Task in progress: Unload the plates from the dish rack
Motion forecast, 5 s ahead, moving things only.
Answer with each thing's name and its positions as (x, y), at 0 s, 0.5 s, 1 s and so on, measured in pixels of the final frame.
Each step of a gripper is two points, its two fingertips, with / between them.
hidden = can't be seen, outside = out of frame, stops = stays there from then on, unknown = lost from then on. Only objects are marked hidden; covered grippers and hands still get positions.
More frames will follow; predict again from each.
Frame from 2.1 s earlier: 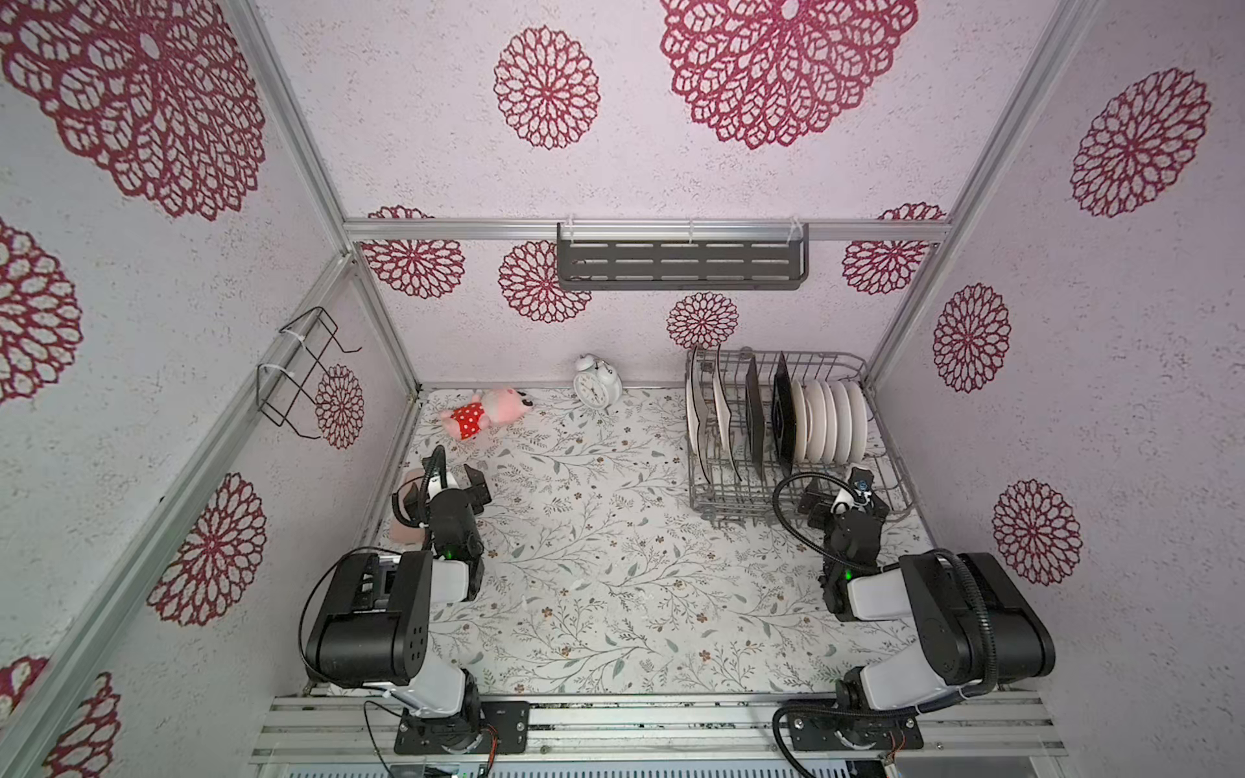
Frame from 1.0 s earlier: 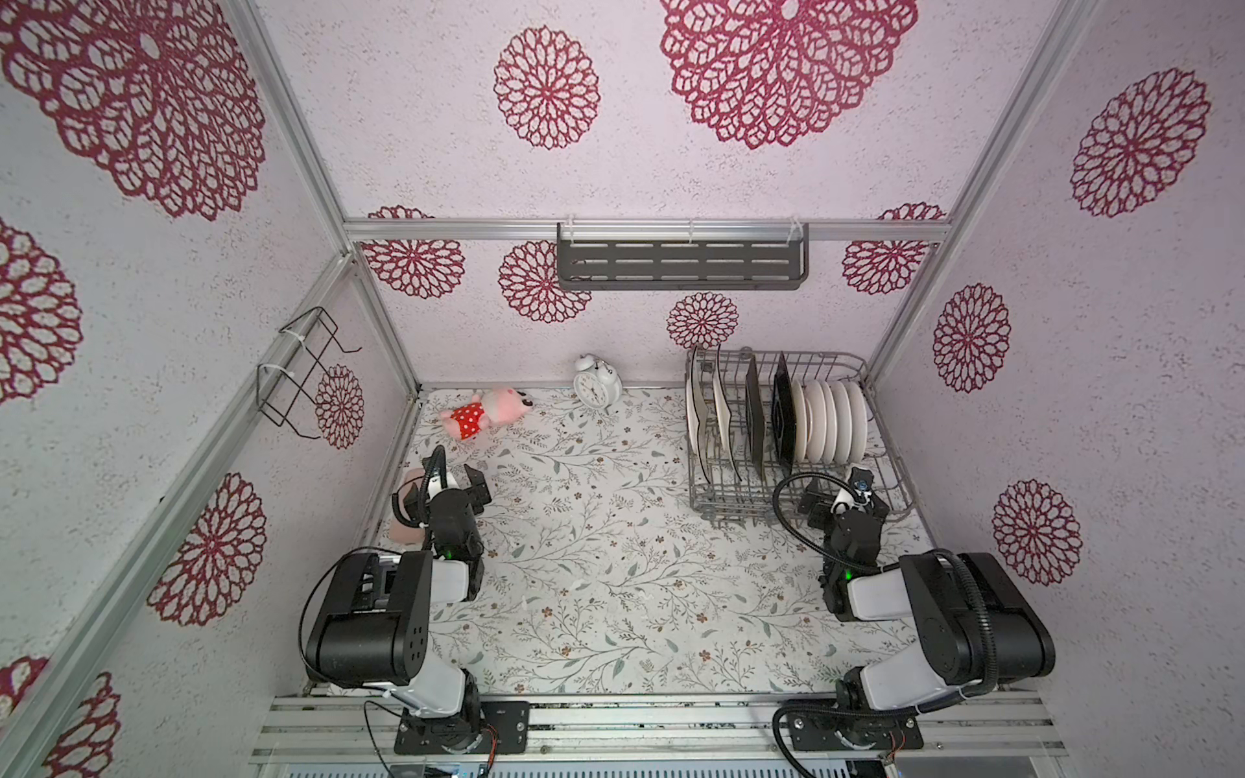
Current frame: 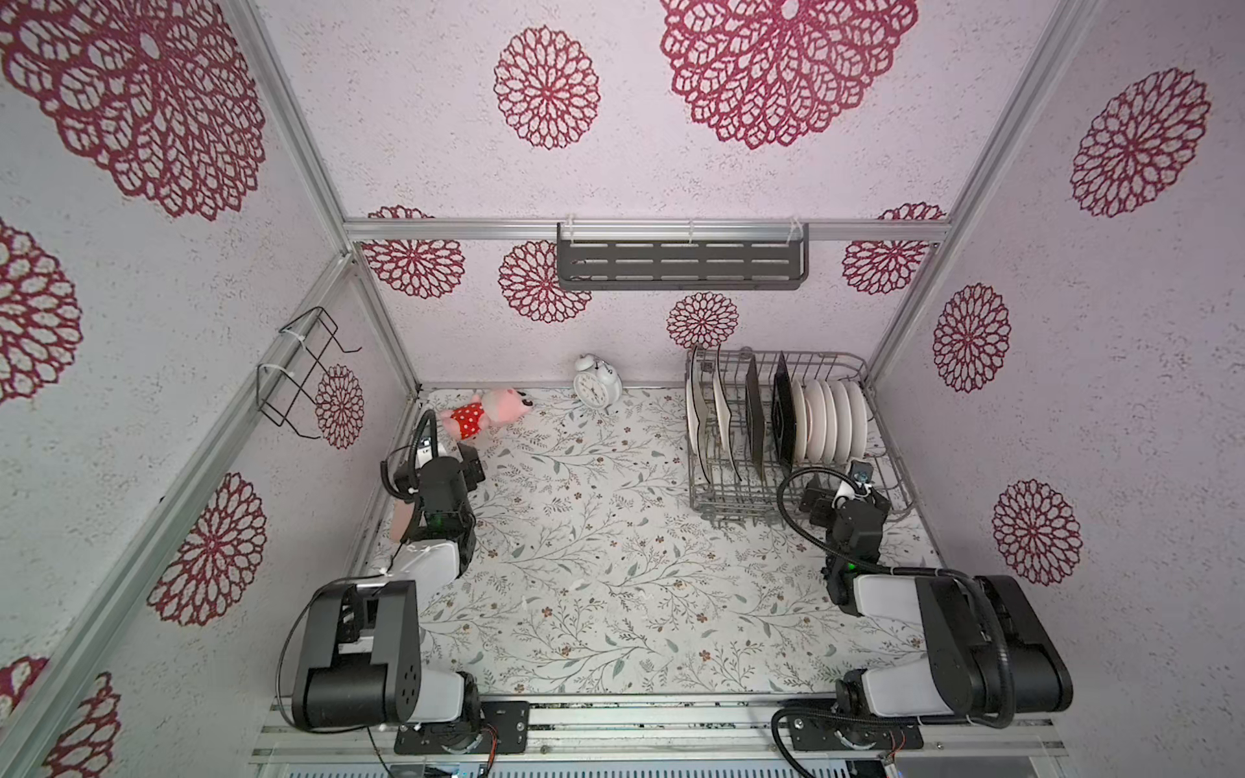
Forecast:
robot's left gripper: (408, 464)/(459, 447) (484, 382)/(542, 381) (547, 401)/(604, 408) (556, 406)/(612, 413) (538, 406)/(597, 412) (557, 423)/(612, 441) (563, 479)/(608, 520) (570, 483)/(612, 526) (577, 492)/(616, 538) stops
robot's right gripper: (817, 477)/(869, 489) (801, 430)/(853, 430) (730, 459)/(762, 444) (689, 478)/(722, 457) (681, 469)/(716, 452) (674, 453)/(708, 440) (677, 447)/(710, 435) (678, 447)/(708, 437) (676, 442)/(705, 434) stops

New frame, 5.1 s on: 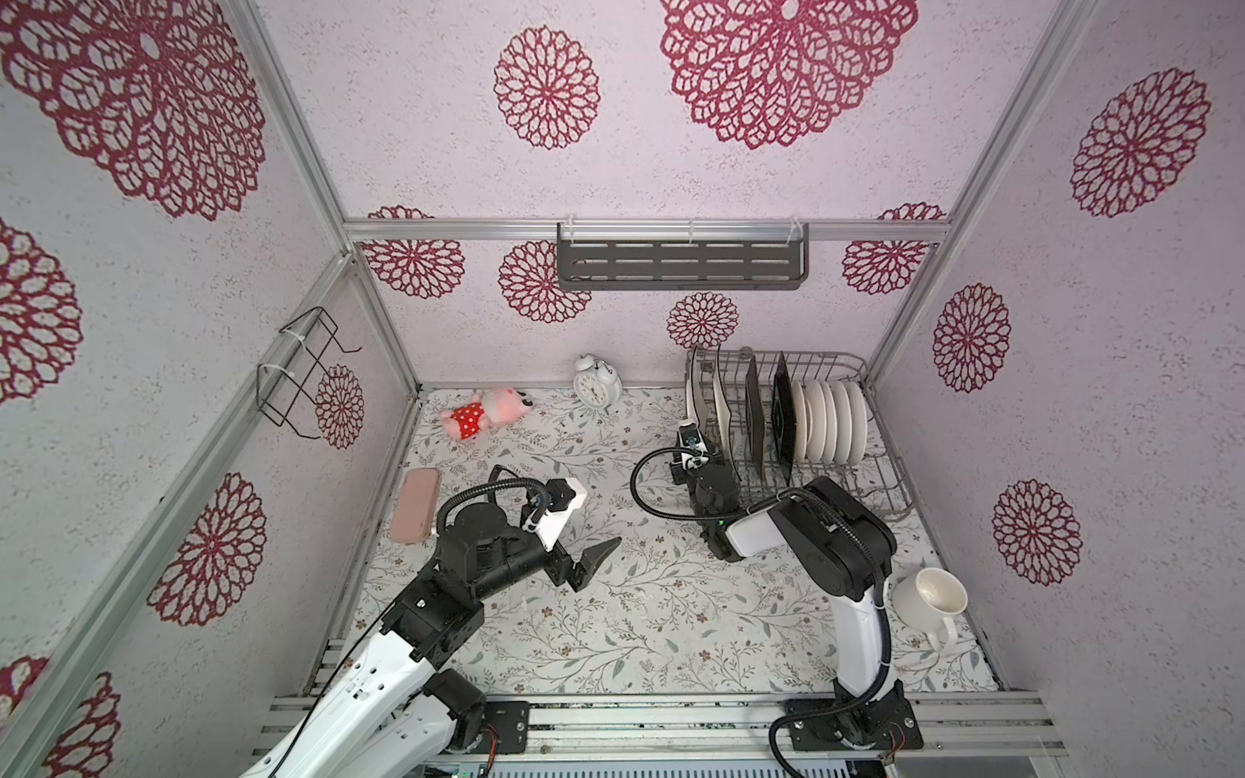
white square plate with black rim: (694, 418) (694, 417) (693, 415) (693, 412) (694, 408) (693, 403) (680, 398) (628, 405) (594, 437) (582, 421) (584, 427)
robot's left gripper: (582, 495)/(619, 541) (581, 491)/(619, 536) (581, 495)/(619, 539) (579, 497)/(617, 542) (578, 499)/(616, 545) (578, 500)/(615, 546) (573, 500)/(612, 545) (517, 471)/(572, 510) (513, 449)/(563, 476) (537, 456)/(573, 472) (556, 458)/(582, 470)
robot's right gripper: (681, 433)/(697, 429) (686, 431)/(695, 428) (687, 429)/(693, 428) (688, 428)/(694, 426) (689, 425)/(695, 423) (690, 420)/(696, 418) (684, 414)/(690, 411) (637, 437)/(643, 432) (594, 470)/(596, 464) (572, 451)/(574, 447) (573, 462)/(576, 459)

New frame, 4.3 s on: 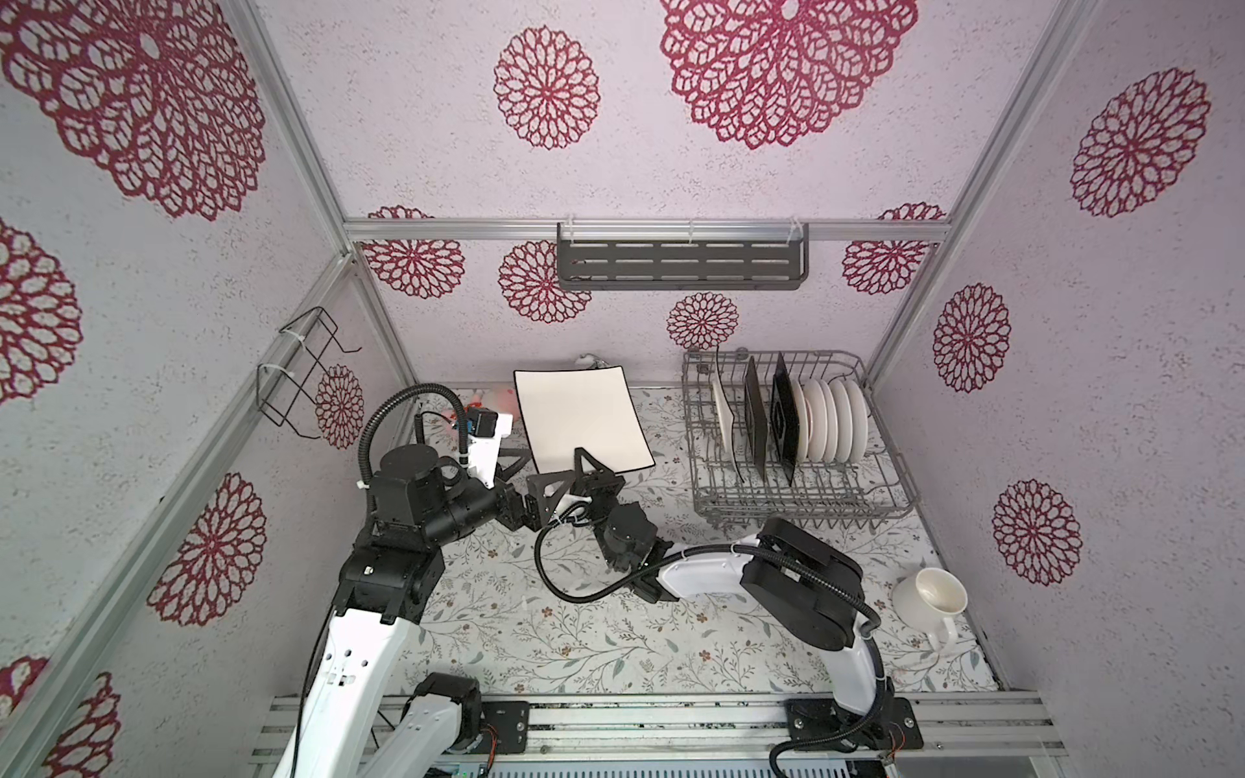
white square plate with black rim: (582, 418) (583, 425) (585, 431) (589, 434) (593, 437) (590, 443) (586, 448) (589, 455) (593, 469) stops
robot's left gripper: (530, 454)/(572, 475) (551, 454)/(580, 468) (549, 464)/(578, 472) (525, 450)/(563, 458) (527, 454)/(564, 456) (545, 454)/(572, 454) (553, 453)/(567, 453) (557, 461)/(564, 459) stops
robot's right gripper: (576, 453)/(578, 449) (574, 454)/(577, 450) (574, 465)/(576, 462) (579, 467)/(581, 463) (581, 468)/(583, 464) (579, 472)/(582, 469) (576, 477)/(578, 474) (577, 484)/(580, 479) (577, 519)/(592, 492) (579, 539)/(609, 497) (607, 543)/(638, 500)

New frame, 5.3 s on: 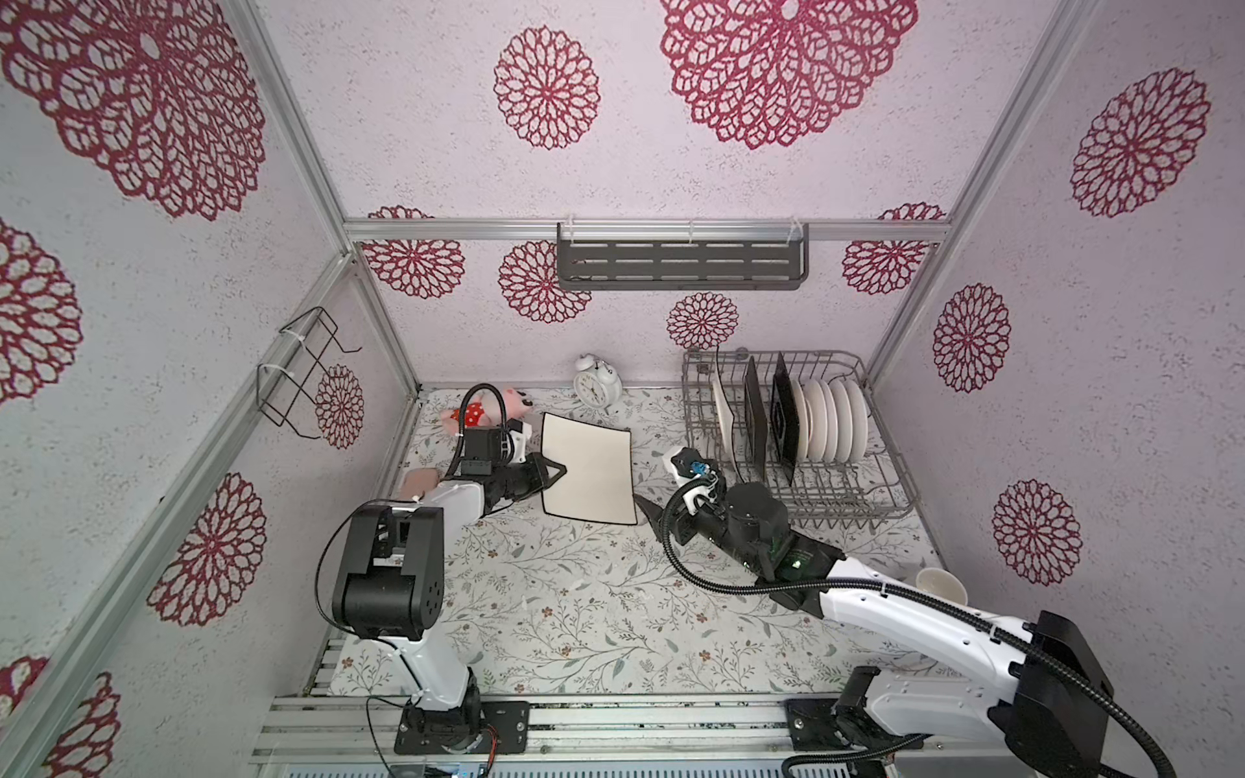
robot's left gripper: (560, 472)/(564, 470) (567, 474)/(571, 471) (576, 469)/(579, 466) (575, 468)/(578, 465) (564, 474)/(575, 465) (548, 469)/(576, 452) (521, 448)/(563, 438) (496, 426)/(546, 424) (502, 444)/(552, 447) (511, 439)/(559, 444) (521, 433)/(568, 439)
robot's right gripper: (634, 497)/(673, 463) (635, 502)/(674, 468) (635, 499)/(674, 471) (633, 500)/(672, 473) (632, 504)/(670, 476) (628, 497)/(667, 470) (691, 410)/(739, 394) (721, 428)/(762, 421) (716, 435)/(751, 429) (715, 451)/(746, 445) (712, 440)/(737, 434)

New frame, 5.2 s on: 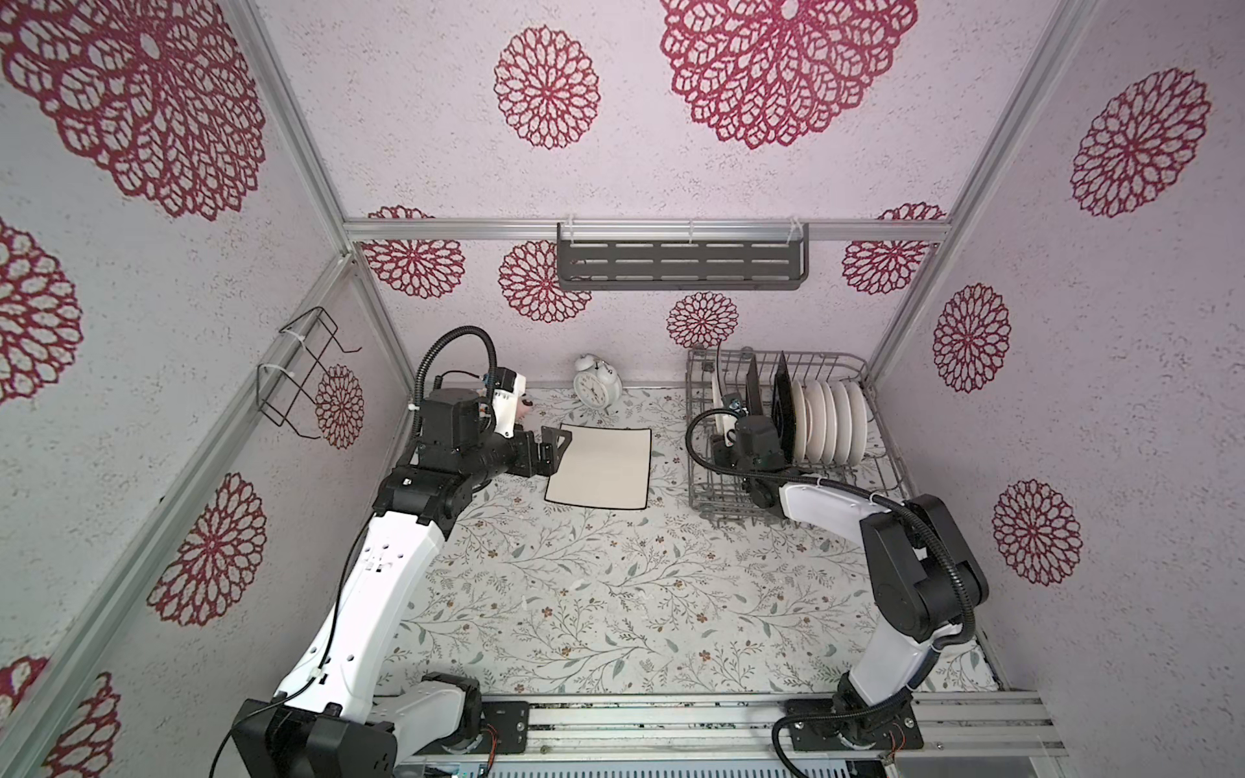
white square plate with black rim: (722, 414) (724, 414) (725, 412) (726, 409) (728, 407) (722, 414) (713, 436) (708, 456) (696, 457) stops
robot's left gripper: (523, 430)/(570, 436) (529, 431)/(576, 438) (534, 430)/(580, 439) (533, 437)/(579, 446) (533, 440)/(579, 449) (535, 439)/(580, 447) (540, 431)/(584, 438) (556, 425)/(592, 423) (591, 431)/(610, 415) (615, 438)/(630, 420) (625, 453)/(641, 434)
robot's right gripper: (715, 437)/(737, 432) (722, 434)/(731, 432) (729, 433)/(732, 432) (729, 432)/(732, 431) (730, 425)/(733, 424) (728, 421)/(732, 420) (698, 439)/(701, 437) (678, 455)/(681, 452) (679, 476)/(681, 473) (669, 485)/(670, 482) (669, 487)/(670, 484)

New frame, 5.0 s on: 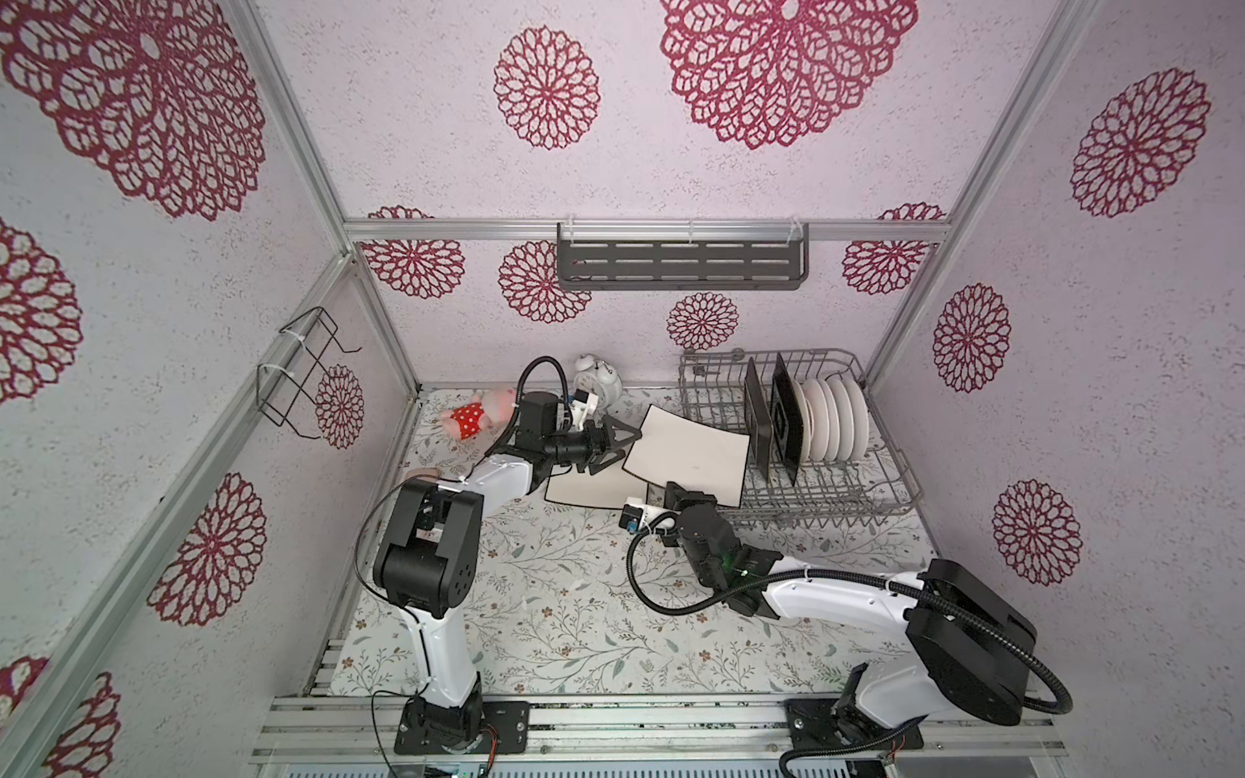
white square plate with black rim: (687, 455) (675, 455) (665, 457) (660, 458) (652, 461) (644, 458) (634, 452) (623, 447) (611, 453) (609, 463) (602, 461)
robot's left gripper: (625, 453)/(641, 434) (630, 452)/(645, 437) (628, 457)/(637, 451) (625, 451)/(630, 447) (617, 453)/(621, 449) (607, 449)/(610, 445) (598, 443)/(601, 440) (587, 436)/(591, 432) (577, 444)/(580, 441) (575, 452)/(579, 449) (568, 453)/(571, 449)
robot's right gripper: (669, 487)/(670, 484) (659, 490)/(660, 487) (652, 495)/(652, 492) (646, 495)/(647, 492) (637, 499)/(638, 486) (632, 501)/(640, 471) (628, 514)/(653, 473) (656, 499)/(686, 470) (663, 482)/(686, 467) (659, 486)/(680, 473) (657, 488)/(677, 475)

